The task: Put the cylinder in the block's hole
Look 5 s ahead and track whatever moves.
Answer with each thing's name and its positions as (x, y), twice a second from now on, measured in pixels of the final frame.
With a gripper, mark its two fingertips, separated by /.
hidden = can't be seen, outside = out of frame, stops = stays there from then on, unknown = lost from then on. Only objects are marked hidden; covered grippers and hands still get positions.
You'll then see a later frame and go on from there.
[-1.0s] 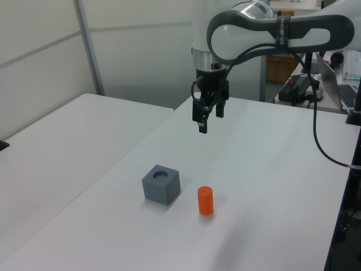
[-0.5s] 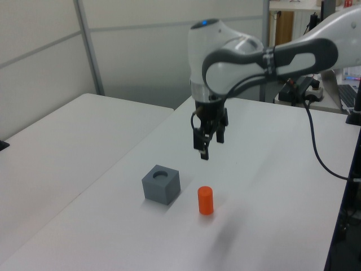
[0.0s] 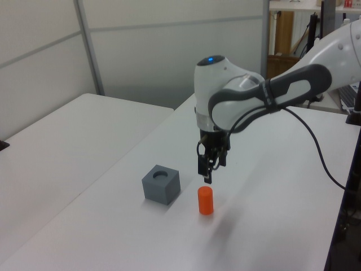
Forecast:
orange cylinder: (205, 200) (205, 200) (205, 201) (201, 194) (187, 163) (171, 164) (161, 164) (158, 165) (160, 167) (160, 169) (160, 171)
black robot gripper: (208, 182)/(223, 165) (201, 197)/(214, 180) (197, 203)/(209, 188) (195, 193)/(203, 182) (180, 162)/(190, 150) (164, 162)/(174, 151) (155, 161)/(165, 150) (152, 162)/(162, 151) (153, 164)/(163, 153) (152, 165)/(167, 152) (161, 146)/(180, 131)

